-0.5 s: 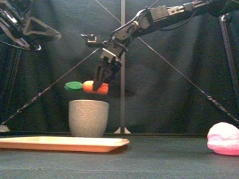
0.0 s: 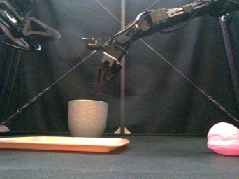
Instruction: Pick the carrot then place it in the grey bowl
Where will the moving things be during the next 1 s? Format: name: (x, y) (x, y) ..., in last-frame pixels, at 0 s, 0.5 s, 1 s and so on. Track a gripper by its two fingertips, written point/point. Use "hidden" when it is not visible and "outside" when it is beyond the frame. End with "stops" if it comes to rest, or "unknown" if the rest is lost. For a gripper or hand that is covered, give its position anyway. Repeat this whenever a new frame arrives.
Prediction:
robot's right gripper: (102, 68)/(106, 70) (123, 33)/(126, 39) (176, 6)/(170, 18)

